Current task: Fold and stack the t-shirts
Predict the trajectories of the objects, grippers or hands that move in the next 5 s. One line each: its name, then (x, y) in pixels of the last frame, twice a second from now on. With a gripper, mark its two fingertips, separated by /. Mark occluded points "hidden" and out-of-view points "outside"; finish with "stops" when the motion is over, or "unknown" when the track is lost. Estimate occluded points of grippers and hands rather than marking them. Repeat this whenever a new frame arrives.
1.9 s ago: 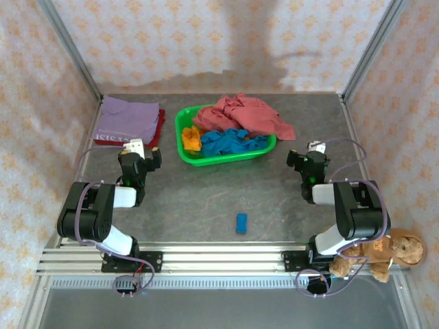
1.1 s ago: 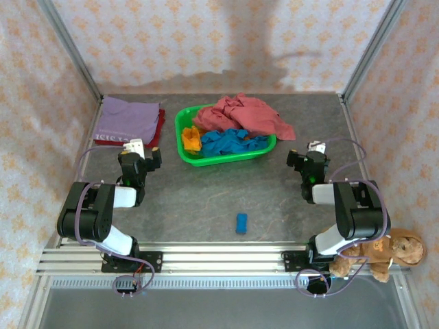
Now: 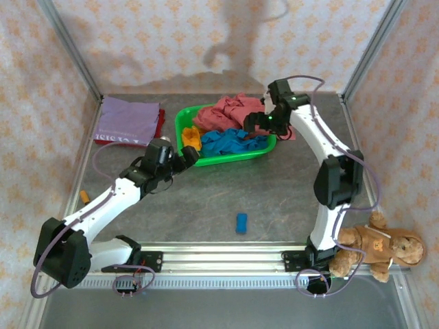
green plastic basket: (226, 134) (236, 129) (258, 131) (279, 136) (282, 137) (288, 134) (301, 129) (308, 125) (311, 125) (318, 126) (328, 127)
salmon pink t-shirt: (244, 117) (253, 117) (279, 128) (306, 143) (310, 141) (317, 139) (328, 140) (334, 141) (337, 140) (340, 141) (344, 145)
blue t-shirt: (231, 143) (239, 139) (256, 139) (273, 143) (276, 145) (281, 142) (291, 134) (297, 130) (300, 132) (305, 131) (313, 130)
orange t-shirt: (209, 135) (220, 128) (247, 124) (273, 124) (275, 125) (281, 123) (295, 116) (302, 113) (305, 114) (311, 115) (321, 117)
robot's left gripper: (176, 167)/(194, 154) (196, 163)/(211, 147) (217, 137)/(231, 121) (242, 130)/(258, 117) (206, 118)/(225, 106) (195, 142)/(215, 130) (200, 145)/(220, 134) (201, 148)/(222, 138) (201, 151)/(221, 142) (201, 156)/(222, 146) (210, 156)/(231, 147)
robot's right gripper: (248, 130)/(270, 132) (241, 128)/(261, 131) (261, 148)/(283, 154) (269, 155)/(291, 166) (270, 138)/(291, 150) (287, 133)/(296, 151) (312, 129)/(312, 148) (306, 110)/(316, 130) (279, 99)/(290, 117) (303, 95)/(309, 116) (311, 95)/(329, 111)

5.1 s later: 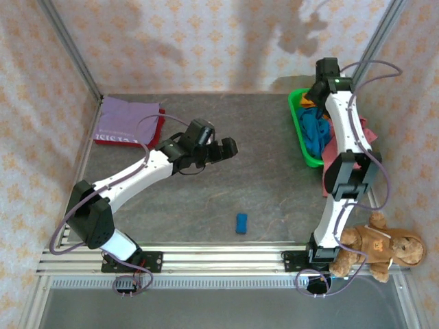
salmon pink t-shirt: (344, 145) (344, 145) (344, 145) (344, 145) (342, 144) (304, 140) (243, 136) (210, 152) (204, 164) (204, 164) (199, 155)
robot's left gripper: (212, 157)/(234, 149) (224, 163)/(246, 156) (232, 170)/(255, 164) (234, 166)/(257, 160) (233, 162)/(256, 157) (205, 157)/(228, 149) (161, 170)/(183, 160) (151, 188)/(174, 177) (161, 202)/(178, 195) (175, 205)/(179, 204) (155, 160)/(155, 160)
robot's right gripper: (316, 100)/(336, 114) (341, 138)/(360, 145) (343, 131)/(358, 137) (342, 135)/(347, 137) (356, 122)/(356, 122) (366, 80)/(366, 80) (272, 47)/(272, 47) (213, 106)/(230, 110) (236, 162)/(252, 164) (240, 162)/(256, 164) (241, 162)/(257, 165)

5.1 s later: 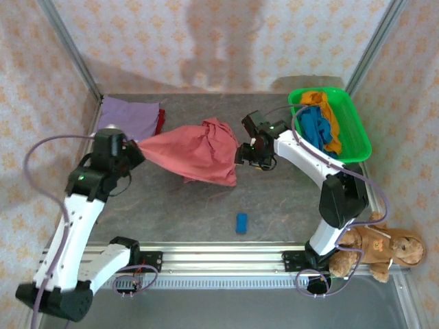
salmon pink t-shirt: (198, 152) (186, 162) (186, 162) (185, 155) (177, 134) (189, 135) (211, 148) (205, 151) (215, 164) (220, 172) (220, 172)
robot's left gripper: (137, 151)/(137, 151) (125, 158)/(125, 157) (130, 158)/(130, 158) (125, 135)/(125, 134) (84, 55)/(84, 55) (104, 43)/(104, 43) (168, 74)/(168, 74) (165, 68)/(166, 68) (228, 125)/(228, 125) (251, 154)/(264, 150) (210, 136)/(223, 131)
robot's right gripper: (240, 163)/(256, 166) (227, 168)/(242, 172) (212, 171)/(224, 174) (218, 157)/(218, 157) (231, 97)/(231, 97) (266, 85)/(266, 85) (277, 133)/(277, 133) (264, 133)/(264, 133) (280, 144)/(287, 147) (290, 140)/(302, 144) (274, 153)/(284, 158)

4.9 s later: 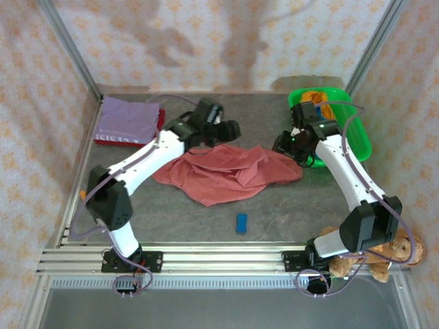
salmon pink t-shirt: (220, 172) (220, 172) (220, 172) (220, 172) (221, 171) (221, 171) (222, 171) (222, 171) (222, 171) (215, 150) (209, 130)
robot's left gripper: (224, 137)/(238, 132) (167, 150)/(179, 142) (159, 161)/(171, 152) (154, 160)/(166, 152) (150, 162)/(161, 153) (133, 170)/(143, 161) (138, 175)/(147, 169) (142, 171)/(149, 167) (146, 168)/(151, 166) (150, 160)/(150, 160) (116, 84)/(116, 84)
robot's right gripper: (277, 150)/(287, 155) (271, 161)/(278, 165) (265, 154)/(271, 159) (259, 147)/(264, 152) (258, 144)/(258, 144) (266, 135)/(266, 135) (268, 139)/(268, 139) (270, 141)/(270, 141) (271, 141)/(271, 141) (273, 136)/(273, 136) (297, 90)/(297, 90)

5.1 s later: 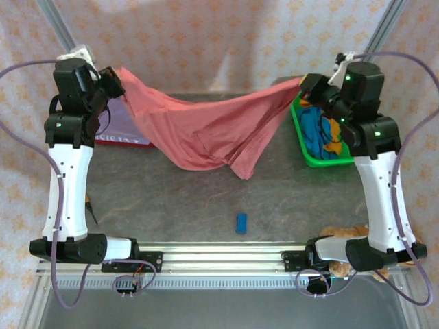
salmon pink t-shirt: (207, 126) (203, 110) (196, 110) (200, 125) (202, 138) (206, 145) (206, 148) stops
robot's left gripper: (111, 74)/(111, 74) (76, 36)/(77, 36) (33, 28)/(33, 28) outside (72, 26)/(72, 26) (146, 56)/(147, 55) (131, 74)/(156, 71) (114, 147)/(141, 141) (119, 188)/(144, 180) (115, 191)/(137, 182) (112, 191)/(133, 182)
robot's right gripper: (304, 80)/(304, 80) (325, 59)/(325, 59) (359, 49)/(359, 49) (381, 55)/(381, 55) (338, 60)/(338, 60) (298, 89)/(298, 89) (285, 77)/(304, 84) (285, 157)/(300, 164) (287, 195)/(296, 199) (284, 194)/(289, 197) (286, 196)/(286, 196)

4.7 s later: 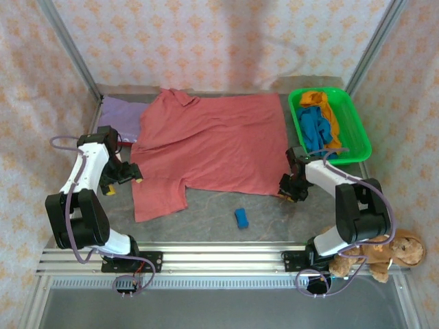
salmon pink t-shirt: (206, 148) (207, 148) (207, 149) (207, 149) (207, 149) (208, 152) (210, 157) (210, 159) (210, 158) (210, 154) (210, 146)
robot's left gripper: (115, 192)/(137, 182) (114, 190)/(133, 182) (127, 186)/(135, 183) (129, 183)/(135, 180) (134, 180)/(135, 179) (132, 186)/(133, 186) (138, 192)/(138, 192) (136, 201)/(136, 201) (137, 183)/(137, 183) (138, 171)/(138, 171) (134, 157)/(134, 157)
robot's right gripper: (283, 195)/(288, 198) (286, 195)/(286, 195) (288, 193)/(288, 193) (288, 191)/(288, 191) (289, 191)/(289, 191) (292, 192)/(292, 192) (296, 198)/(296, 198) (297, 202)/(297, 202) (296, 190)/(296, 190) (296, 178)/(296, 178) (297, 172)/(297, 172)

